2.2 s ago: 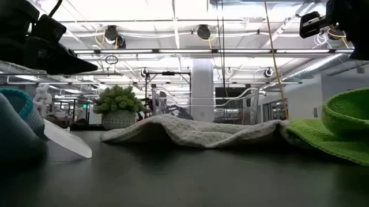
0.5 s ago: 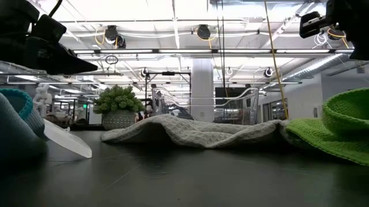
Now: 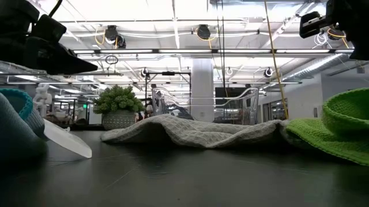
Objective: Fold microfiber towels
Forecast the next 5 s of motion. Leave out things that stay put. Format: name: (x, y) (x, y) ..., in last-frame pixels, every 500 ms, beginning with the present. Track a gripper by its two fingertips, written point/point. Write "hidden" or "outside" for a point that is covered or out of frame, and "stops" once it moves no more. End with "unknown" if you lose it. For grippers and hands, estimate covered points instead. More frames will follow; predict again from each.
left gripper: (97, 68)/(95, 67) (97, 68)/(95, 67) (97, 68)/(95, 67) (97, 68)/(95, 67) (97, 68)/(95, 67) (97, 68)/(95, 67) (97, 68)/(95, 67) (98, 67)/(95, 65) (99, 60)/(97, 58) (100, 54)/(99, 52) (100, 54)/(99, 52)

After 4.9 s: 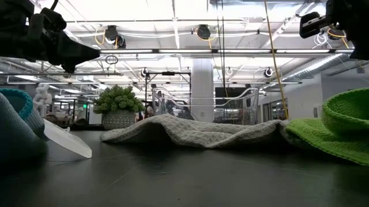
gray waffle towel: (202, 132) (202, 132) (202, 132) (202, 132) (202, 132) (202, 132) (202, 132) (202, 132) (202, 132) (202, 127) (197, 114)
left gripper: (100, 54)/(99, 52) (100, 54)/(99, 52) (100, 54)/(99, 52) (99, 54)/(97, 52) (97, 54)/(96, 51) (98, 63)/(96, 58) (102, 87)/(99, 75) (109, 111)/(106, 95) (119, 128)/(122, 114) (131, 112)/(138, 104) (144, 63)/(147, 59)
right gripper: (301, 35)/(302, 20) (297, 41)/(295, 31) (273, 32)/(274, 34) (262, 35)/(263, 37) (251, 37)/(252, 39) (244, 43)/(245, 45) (243, 53)/(244, 55) (243, 59)/(244, 62) stops

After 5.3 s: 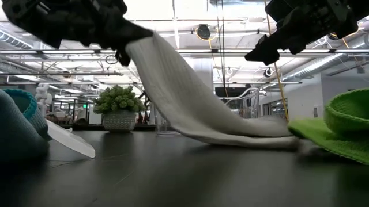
gray waffle towel: (195, 106) (195, 90) (195, 75) (195, 56) (195, 39) (198, 32) (201, 28) (204, 28) (195, 29) (202, 35) (202, 49)
right gripper: (245, 56)/(246, 59) (236, 41)/(237, 43) (227, 26)/(228, 28) (225, 31)/(226, 34) (224, 42)/(226, 43) (223, 49)/(225, 45) (222, 52)/(224, 43) (221, 51)/(223, 39) (217, 43)/(219, 40) (240, 26)/(242, 24) (260, 21)/(262, 19)

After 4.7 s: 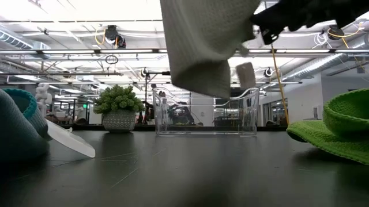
gray waffle towel: (205, 37) (199, 57) (194, 77) (153, 106) (164, 124) (182, 131) (176, 135) stops
blue microfiber towel: (25, 129) (25, 129) (25, 129) (24, 129) (18, 118) stops
green microfiber towel: (339, 128) (339, 128) (339, 128) (339, 128) (339, 128) (342, 131) (344, 136) stops
left gripper: outside outside (85, 1)/(88, 0) (36, 3)/(84, 29) (66, 86)/(89, 75) (81, 105)/(98, 95) (89, 107)/(103, 96) (106, 98)/(108, 95) (117, 101)/(116, 98) stops
right gripper: (249, 19)/(251, 17) (267, 23)/(269, 21) (285, 27)/(287, 24) (287, 34)/(287, 30) (308, 28)/(302, 26) (355, 9)/(337, 20) (297, 35)/(282, 41) (278, 105)/(260, 109) (264, 129)/(248, 126) (251, 124)/(247, 121) (252, 124)/(246, 122)

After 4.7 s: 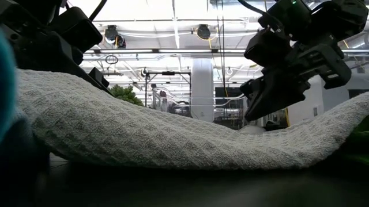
gray waffle towel: (176, 135) (176, 135) (176, 135) (180, 133) (196, 124) (201, 120) (202, 120) (203, 119) (204, 116) (205, 117) (200, 115)
blue microfiber towel: (18, 118) (18, 118) (18, 118) (19, 118) (19, 120) (20, 120) (20, 121) (20, 121) (21, 122) (21, 122) (26, 124)
left gripper: (118, 101)/(118, 98) (119, 101)/(118, 98) (119, 101)/(118, 98) (119, 100)/(118, 98) (125, 96)/(125, 94) (160, 82)/(160, 79) (186, 87)/(184, 81) (194, 94)/(192, 85) (179, 104)/(188, 92) (162, 112)/(173, 105) (158, 100)/(164, 97)
right gripper: (247, 120)/(245, 117) (254, 126)/(246, 124) (259, 131)/(248, 129) (250, 121)/(247, 116) (239, 74)/(238, 69) (236, 61)/(235, 56) (236, 59)/(235, 54) (234, 56)/(233, 51) (230, 48)/(229, 43) (231, 52)/(230, 48) (228, 60)/(227, 55)

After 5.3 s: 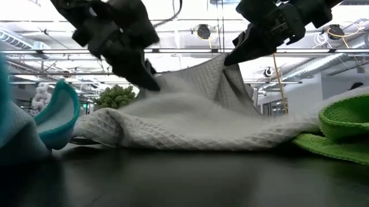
gray waffle towel: (196, 113) (194, 120) (192, 127) (190, 133) (190, 134) (190, 134) (191, 134) (192, 132) (193, 131) (199, 128) (210, 122)
left gripper: (158, 90)/(160, 88) (152, 100)/(155, 98) (146, 110)/(149, 108) (140, 120)/(144, 117) (134, 120)/(140, 118) (127, 126)/(135, 123) (130, 124)/(137, 121) (134, 122)/(140, 119) (138, 120)/(144, 118) (148, 112)/(154, 110) (145, 98)/(157, 100)
right gripper: (225, 64)/(225, 60) (222, 71)/(223, 68) (220, 79)/(220, 76) (217, 87)/(217, 84) (220, 119)/(216, 114) (219, 134)/(216, 127) (219, 133)/(216, 127) (213, 130)/(210, 125) (207, 127)/(204, 123) (199, 112)/(197, 108) (194, 101)/(191, 96)

